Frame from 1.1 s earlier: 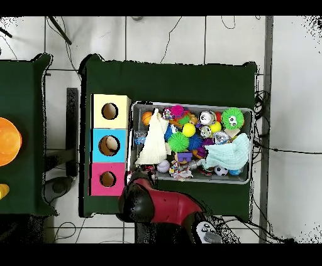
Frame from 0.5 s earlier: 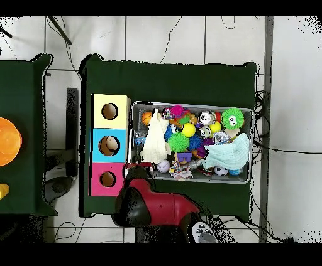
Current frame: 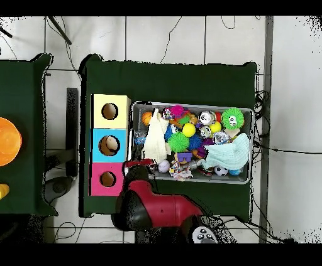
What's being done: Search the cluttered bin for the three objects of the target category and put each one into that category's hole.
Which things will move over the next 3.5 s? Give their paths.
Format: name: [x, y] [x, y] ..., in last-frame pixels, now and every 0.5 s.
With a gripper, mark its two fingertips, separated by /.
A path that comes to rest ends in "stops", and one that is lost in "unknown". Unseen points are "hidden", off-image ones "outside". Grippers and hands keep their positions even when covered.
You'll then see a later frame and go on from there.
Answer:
gripper: [140, 150]/[140, 150] [143, 147]/[143, 147] [137, 149]/[148, 147] [136, 150]/[147, 148] [139, 152]/[150, 150] [146, 158]/[156, 156] [145, 166]/[154, 164] [149, 162]/[159, 161]

